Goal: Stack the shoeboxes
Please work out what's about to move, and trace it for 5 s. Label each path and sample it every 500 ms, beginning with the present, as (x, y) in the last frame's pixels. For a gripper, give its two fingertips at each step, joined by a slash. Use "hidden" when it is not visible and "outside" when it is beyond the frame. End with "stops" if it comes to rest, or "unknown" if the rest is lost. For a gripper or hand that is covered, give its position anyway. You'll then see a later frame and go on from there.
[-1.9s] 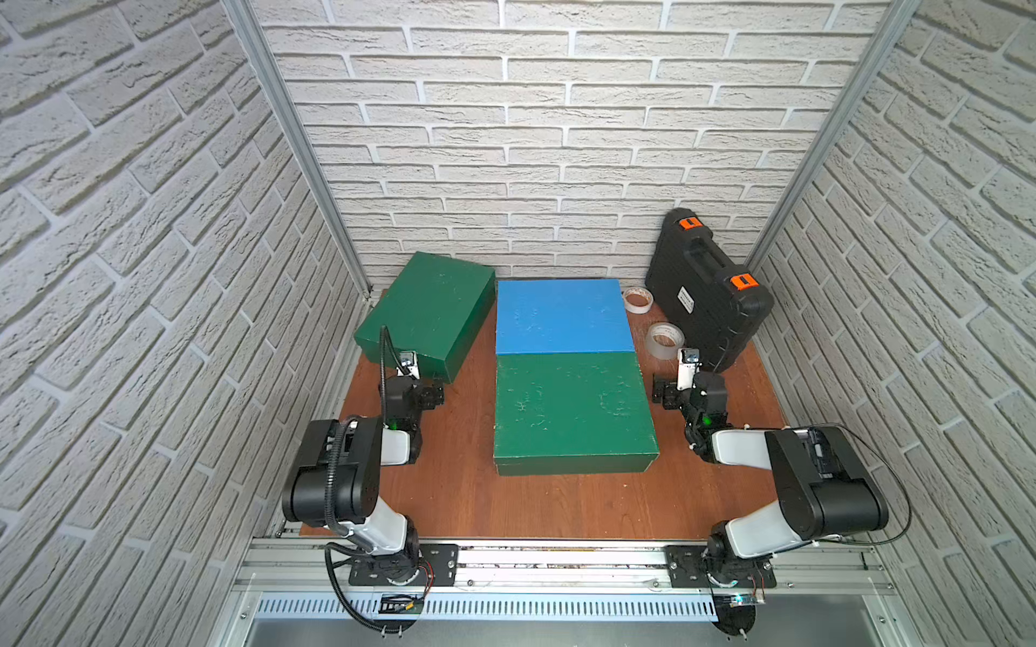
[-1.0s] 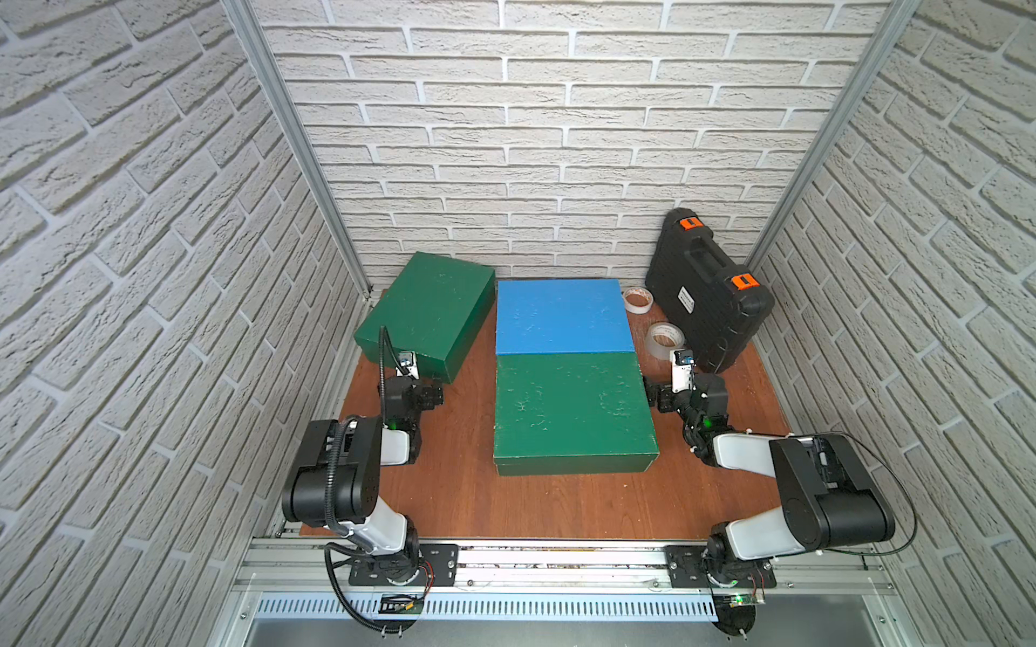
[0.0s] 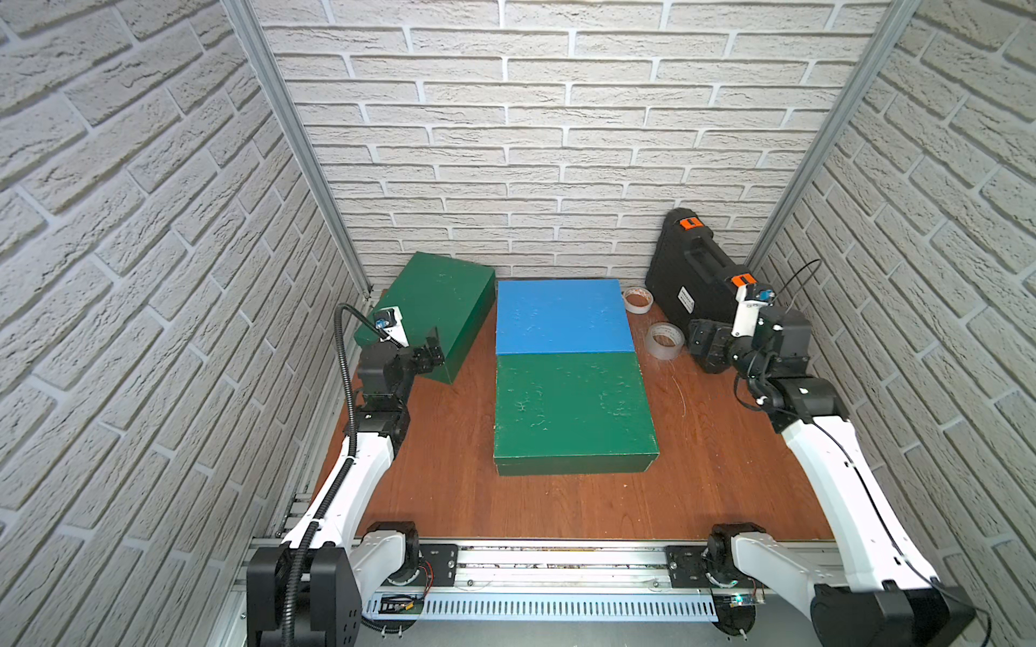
green shoebox: (573, 412) (573, 412) (573, 412) (573, 412) (573, 412) (573, 412) (573, 412) (571, 416) (578, 443) stops
blue shoebox: (563, 328) (563, 328) (563, 328) (563, 328) (563, 328) (563, 328) (563, 328) (560, 330) (567, 349) stops
robot's left gripper: (392, 335)/(435, 329) (407, 373)/(436, 354) (436, 384)/(464, 369) (472, 398)/(502, 390) (485, 407)/(515, 400) (466, 355)/(495, 342) (485, 328)/(510, 314) (498, 338)/(523, 325) (502, 358)/(530, 347) (479, 355)/(513, 348) (465, 411)/(497, 405)
robot's right gripper: (693, 324)/(738, 331) (725, 356)/(771, 376) (666, 374)/(702, 389) (628, 400)/(665, 409) (623, 409)/(660, 420) (617, 359)/(654, 369) (603, 325)/(634, 335) (597, 329)/(626, 338) (603, 347)/(635, 355) (629, 340)/(667, 351) (669, 420)/(707, 433)

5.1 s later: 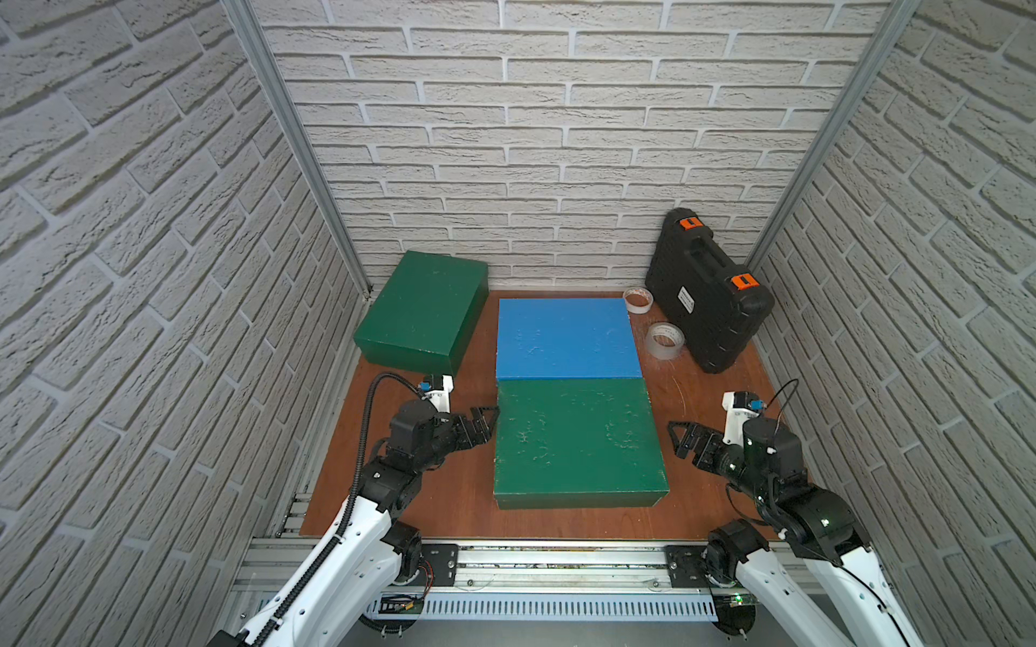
green shoebox: (578, 443) (578, 443) (587, 436) (576, 434) (566, 429) (566, 407) (569, 382) (577, 351) (573, 336) stops
robot's left gripper: (468, 416)/(498, 410) (493, 431)/(522, 425) (508, 420)/(536, 415) (507, 410)/(537, 405) (493, 412)/(526, 406) (489, 388)/(525, 383) (497, 353)/(535, 348) (508, 320)/(546, 313) (509, 310)/(544, 299) stops
robot's right gripper: (669, 425)/(706, 438) (646, 444)/(679, 458) (626, 442)/(659, 454) (614, 441)/(649, 451) (606, 442)/(641, 448) (607, 430)/(644, 435) (610, 409)/(651, 415) (614, 371)/(657, 380) (609, 333)/(646, 348) (610, 320)/(644, 336) (618, 322)/(651, 339)

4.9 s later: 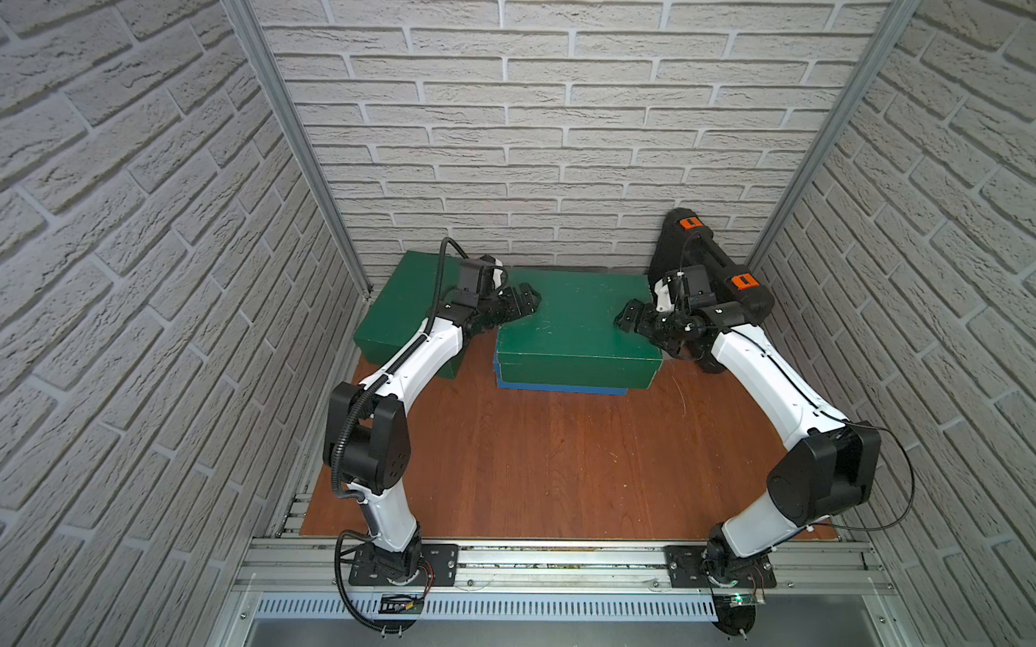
robot's left gripper: (512, 310)/(542, 297) (504, 310)/(532, 296) (475, 321)/(504, 312) (470, 406)/(499, 410) (478, 419)/(510, 420) (477, 397)/(512, 394) (473, 380)/(510, 376) (467, 367)/(502, 360) (472, 363)/(505, 356) stops
robot's right gripper: (616, 320)/(649, 337) (620, 321)/(655, 337) (655, 318)/(693, 333) (693, 409)/(730, 420) (658, 428)/(690, 439) (642, 413)/(674, 426) (630, 395)/(663, 410) (622, 382)/(655, 397) (620, 374)/(653, 388) (618, 370)/(651, 384) (627, 369)/(660, 383)

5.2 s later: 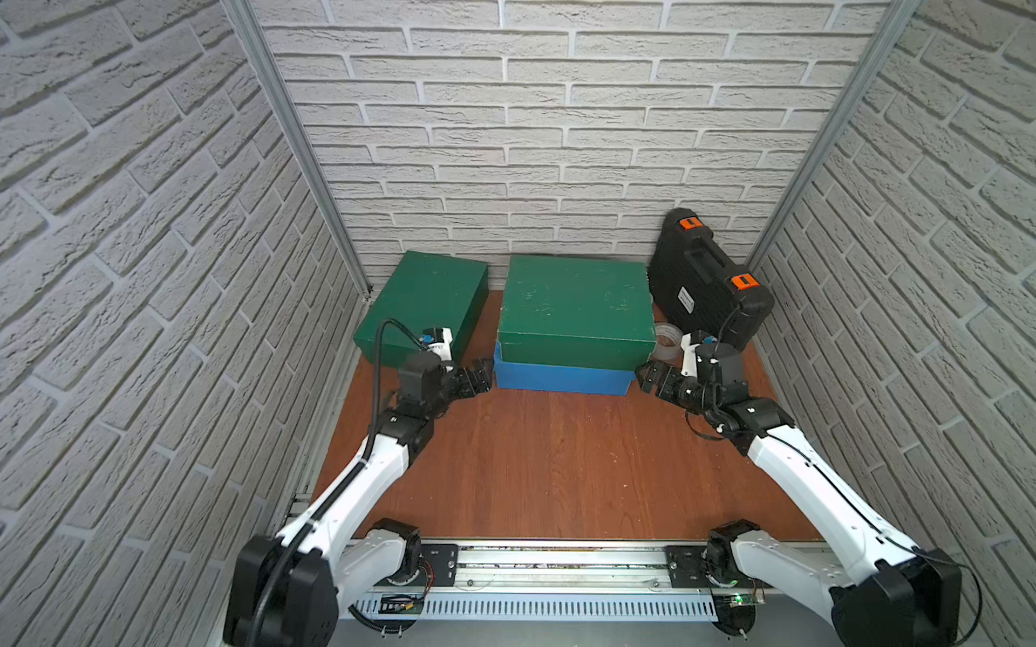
robot's left gripper: (456, 365)/(491, 359) (394, 418)/(432, 403) (399, 405)/(436, 388) (401, 400)/(438, 384) (401, 400)/(438, 384) (375, 403)/(402, 376) (391, 382)/(403, 353) (396, 359)/(401, 332) (400, 365)/(401, 338) (398, 353)/(397, 333) (398, 348)/(396, 338)
robot's right gripper: (636, 370)/(670, 384) (672, 313)/(704, 334) (666, 315)/(687, 338) (650, 309)/(670, 330) (648, 302)/(668, 323) (667, 309)/(692, 329) (689, 396)/(723, 418) (690, 420)/(723, 445) stops

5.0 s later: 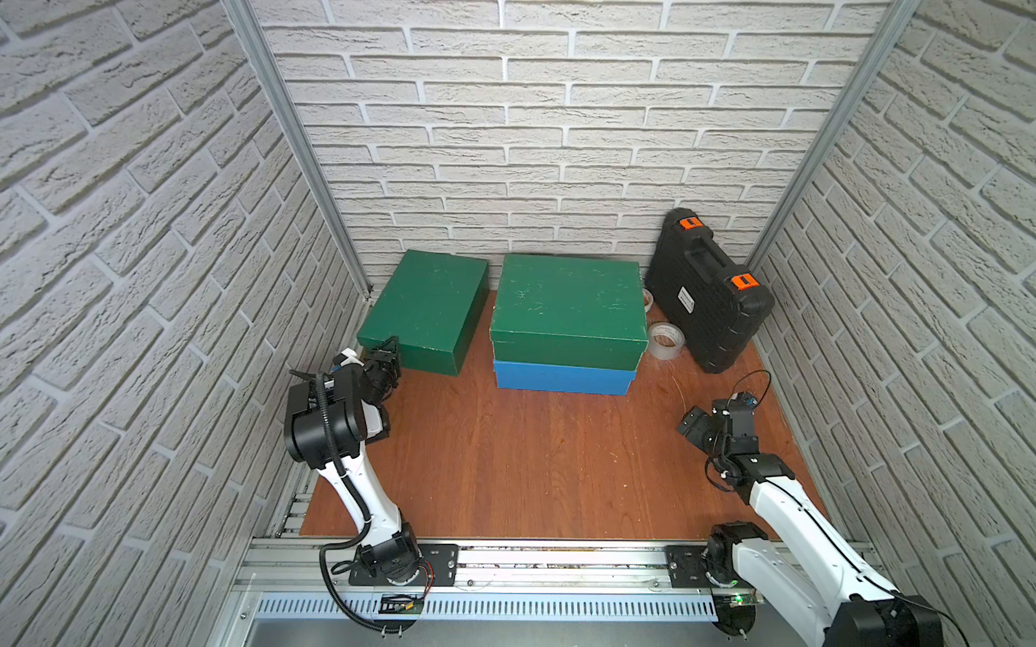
green shoebox: (426, 312) (419, 324) (397, 359) (404, 379) (410, 385) (410, 385) (408, 385) (406, 380) (416, 377) (426, 375) (427, 376)
robot's left gripper: (398, 349)/(396, 338) (394, 363)/(393, 351) (377, 411)/(379, 398) (392, 437)/(392, 423) (373, 457)/(389, 414) (349, 433)/(368, 390) (343, 433)/(356, 392) (358, 429)/(370, 390) (369, 430)/(382, 393) (396, 438)/(411, 403) (412, 453)/(428, 418)
robot's right gripper: (685, 416)/(719, 439) (685, 416)/(719, 439) (684, 414)/(718, 437) (686, 413)/(720, 437) (643, 406)/(679, 419) (544, 431)/(584, 420) (451, 429)/(490, 412) (442, 428)/(478, 415) (458, 421)/(497, 406) (450, 389)/(489, 381) (450, 394)/(487, 385)

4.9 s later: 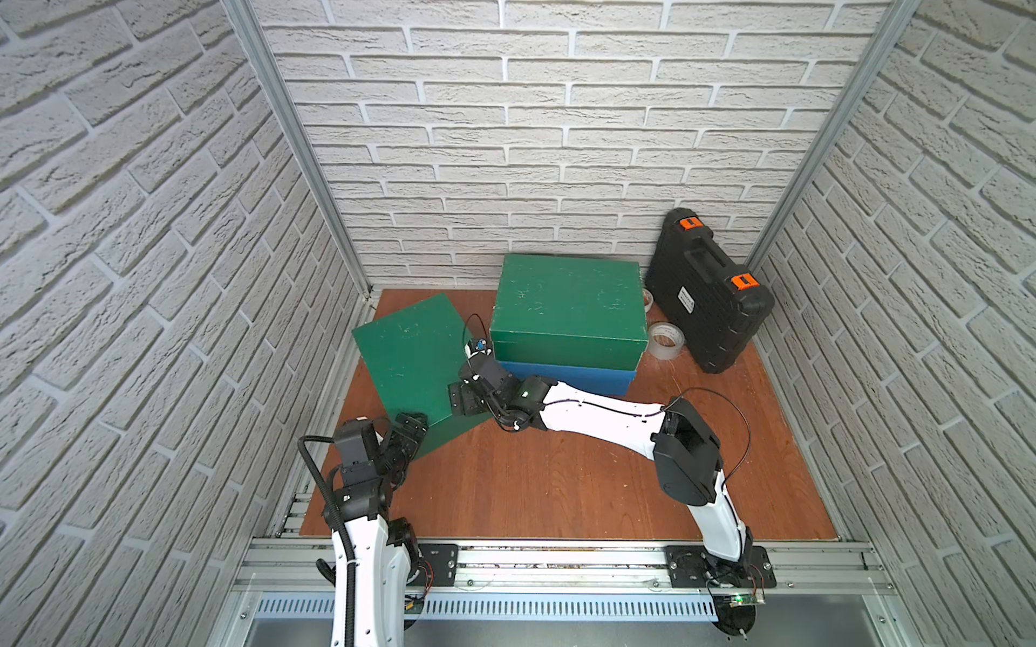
robot's left gripper: (409, 452)/(425, 417) (409, 461)/(430, 427) (381, 419)/(416, 389) (367, 417)/(410, 393) (372, 419)/(413, 395) (372, 419)/(413, 395) (372, 419)/(414, 395) (378, 414)/(417, 390) (342, 309)/(363, 276) (376, 293)/(406, 275) (385, 308)/(416, 295)
robot's right gripper: (450, 392)/(487, 383) (455, 421)/(494, 408) (459, 428)/(496, 427) (432, 442)/(458, 448) (432, 426)/(451, 436) (439, 424)/(449, 430) (472, 442)/(481, 447) (521, 462)/(536, 468) (499, 443)/(530, 437) (526, 446)/(560, 433) (561, 447)/(592, 436)

